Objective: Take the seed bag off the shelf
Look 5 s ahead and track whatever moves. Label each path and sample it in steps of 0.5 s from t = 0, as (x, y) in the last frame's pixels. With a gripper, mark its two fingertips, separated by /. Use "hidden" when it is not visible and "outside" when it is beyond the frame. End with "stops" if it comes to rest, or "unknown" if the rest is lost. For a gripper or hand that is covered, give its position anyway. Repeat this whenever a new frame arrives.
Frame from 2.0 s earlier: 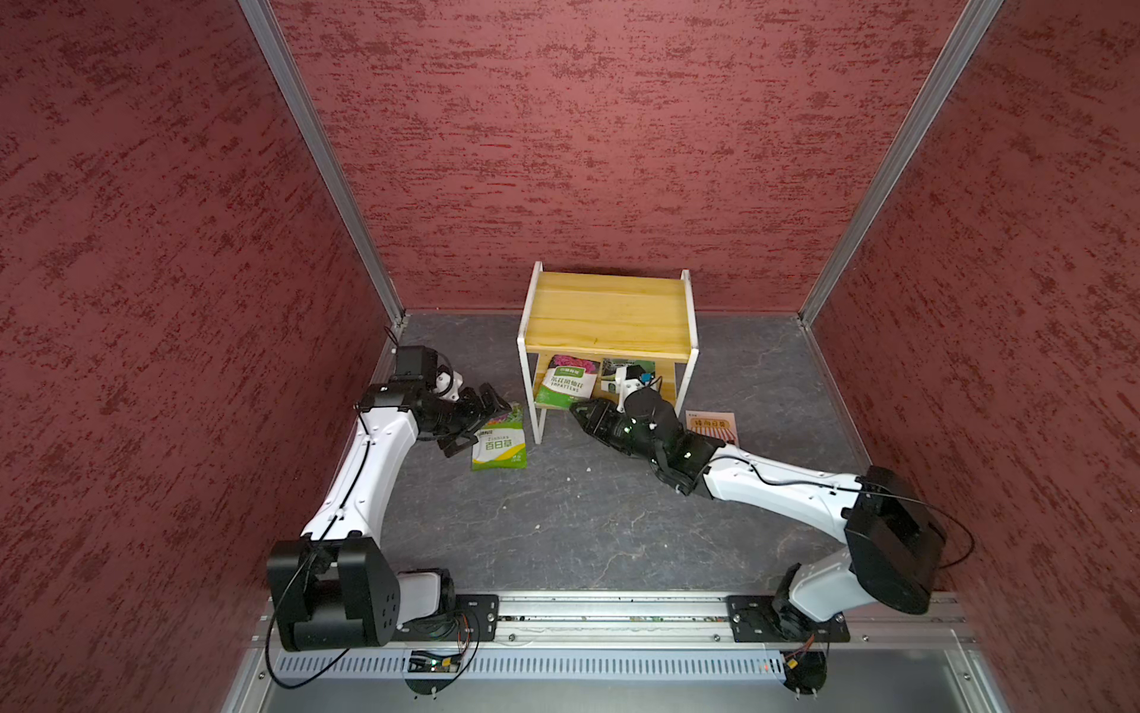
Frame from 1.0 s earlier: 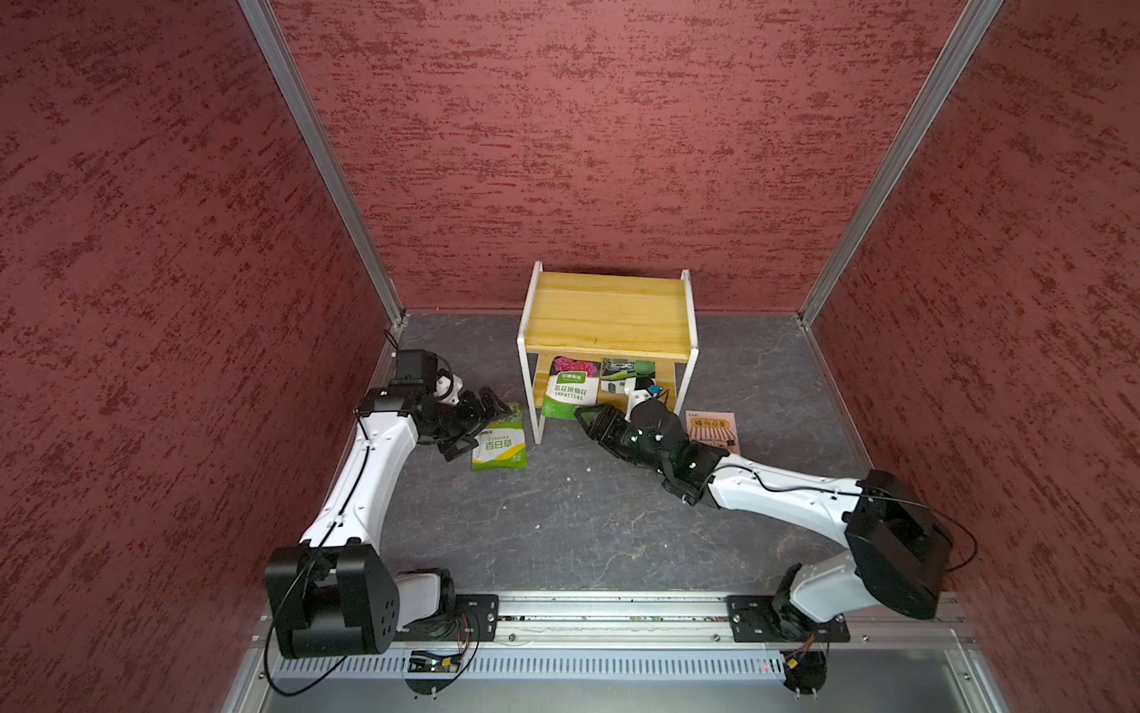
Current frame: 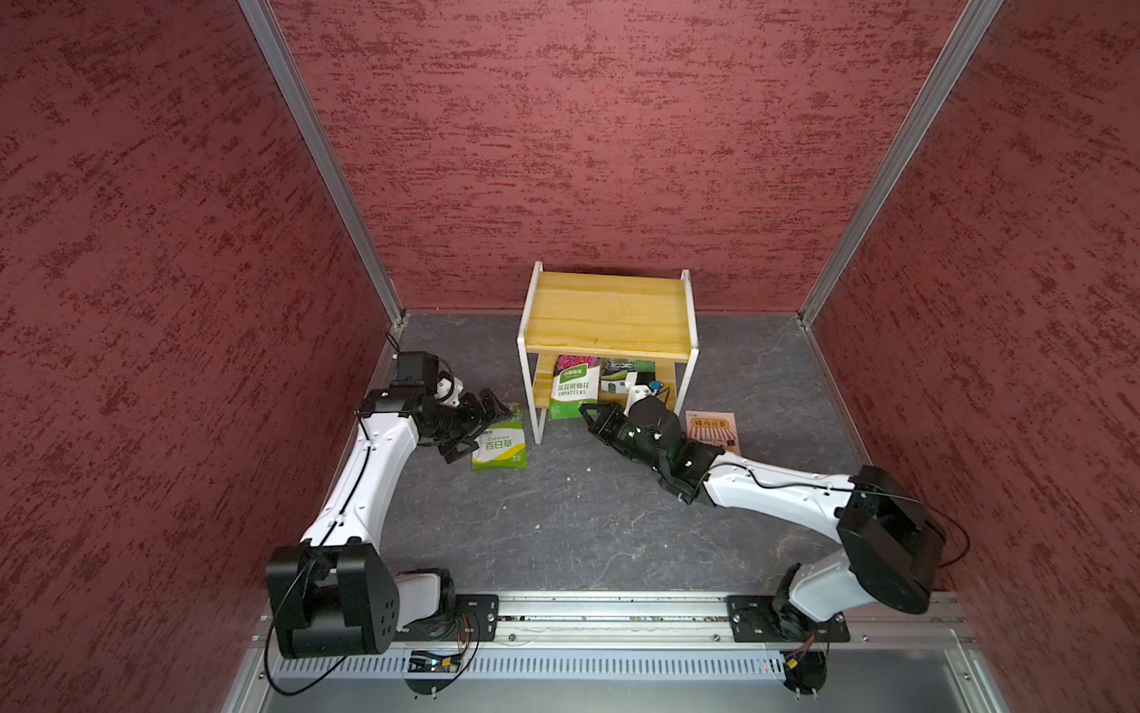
pink, white and green seed bag: (575, 385) (568, 440) (568, 490) stops
robot's left gripper: (479, 444)/(511, 415) (477, 444)/(510, 415) (475, 451)/(509, 421) (474, 456)/(508, 426) (474, 458)/(508, 428) (473, 458)/(508, 428) (473, 460)/(508, 430) stops
robot's right gripper: (584, 408)/(584, 408) (583, 467)/(584, 468) (579, 513)/(585, 517) (580, 506)/(615, 529) (632, 457)/(661, 488) (694, 415)/(718, 451) (676, 362)/(697, 392) (659, 356)/(677, 383) (643, 359)/(662, 384) (639, 376)/(661, 396) (641, 384)/(665, 403)

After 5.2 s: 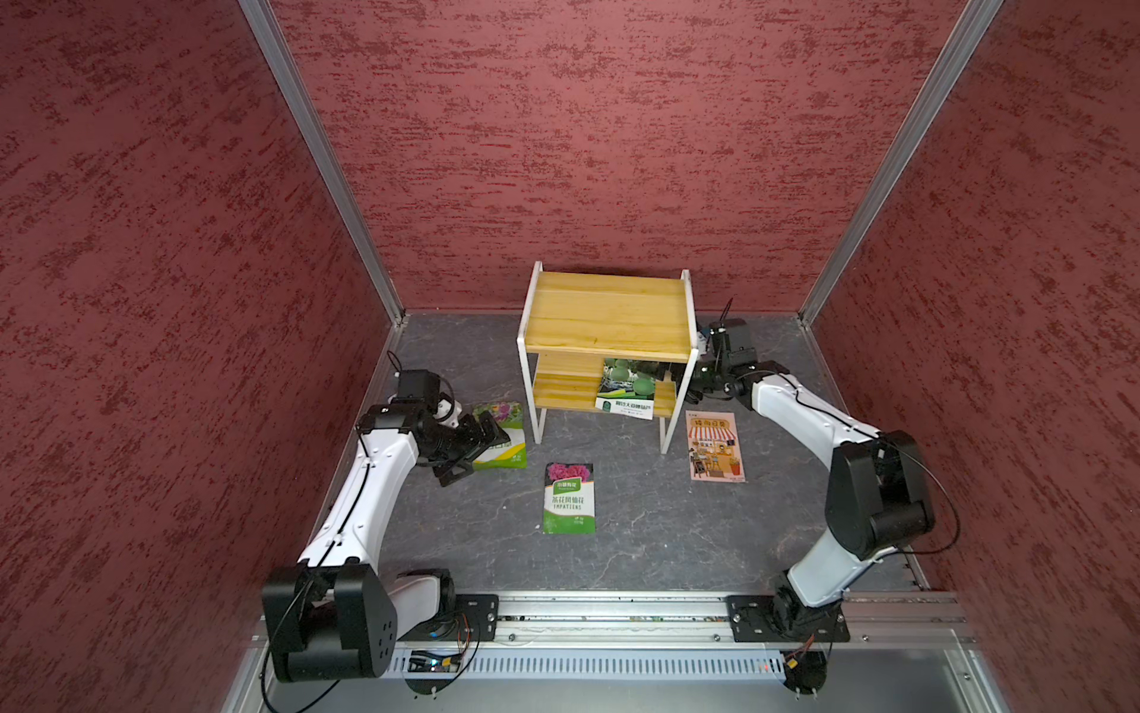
robot's right gripper: (638, 367)/(661, 386) (633, 373)/(657, 391) (630, 379)/(655, 397) (638, 369)/(663, 389) (696, 390)/(718, 419) (685, 440)/(701, 474) (640, 420)/(661, 450) (638, 383)/(657, 414) (645, 380)/(662, 410) (640, 387)/(650, 407) (637, 382)/(648, 406)

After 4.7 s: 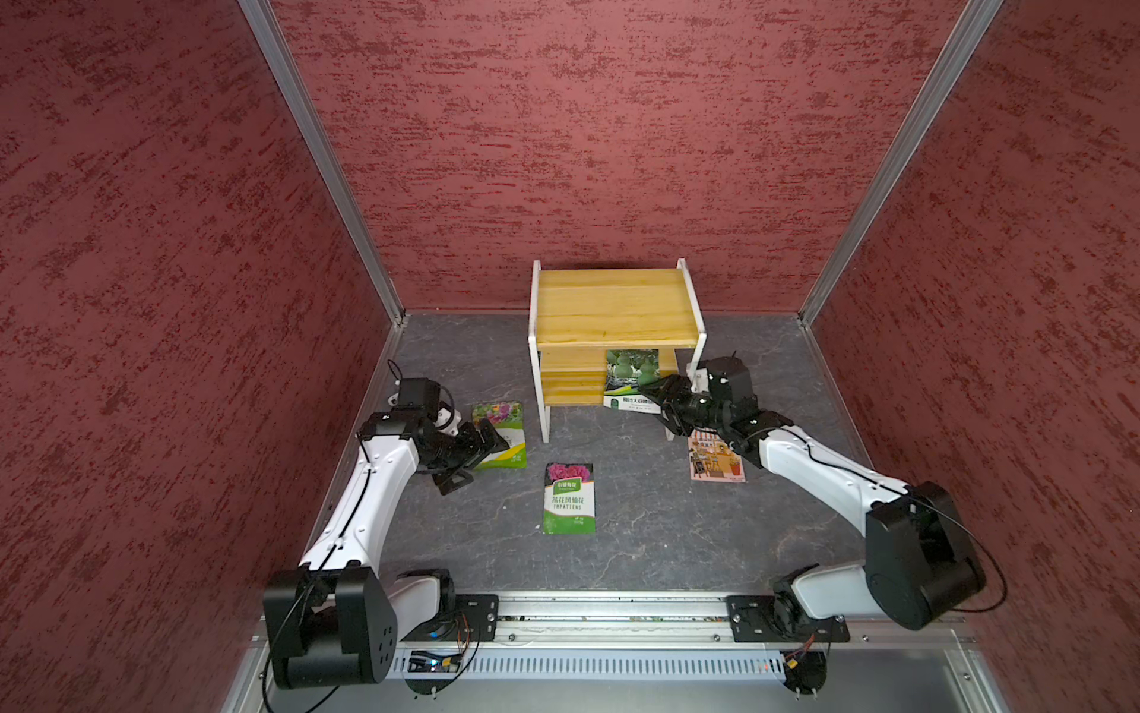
dark green leafy seed bag: (632, 378) (631, 374) (624, 370) (621, 381) (624, 414) (622, 424) (625, 387) (627, 373) (641, 382) (651, 463) (653, 492)
robot's right gripper: (640, 388)/(649, 407) (638, 377)/(647, 398) (638, 387)/(638, 387) (637, 386)/(638, 387) (646, 453)/(646, 453) (646, 456)/(647, 456) (646, 411)/(646, 412) (648, 389)/(648, 390) (663, 398)/(663, 399) (676, 494)/(676, 495) (678, 517)/(682, 523)

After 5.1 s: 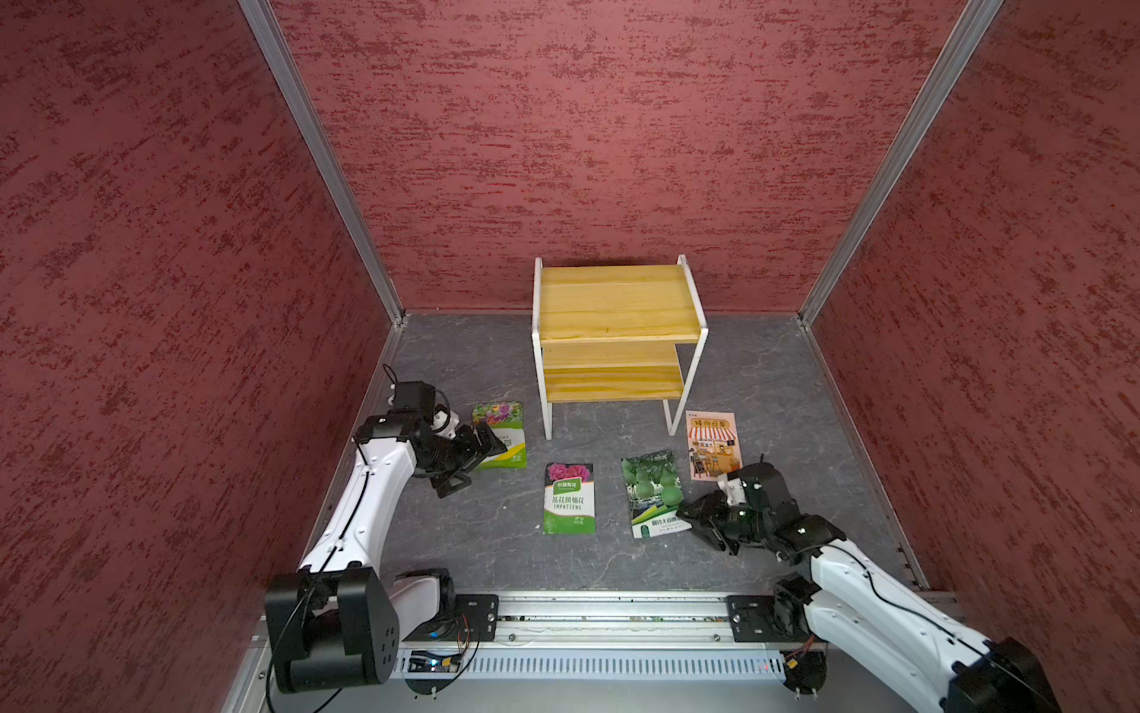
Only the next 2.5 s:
robot's left gripper: (471, 480)/(506, 450) (471, 481)/(506, 450) (459, 460)/(494, 430) (442, 431)/(477, 416) (452, 399)/(492, 396) (454, 397)/(495, 398)
robot's right gripper: (676, 514)/(685, 527) (674, 500)/(699, 526) (705, 451)/(741, 480) (735, 434)/(775, 446) (729, 390)/(770, 393) (720, 398)/(760, 398)

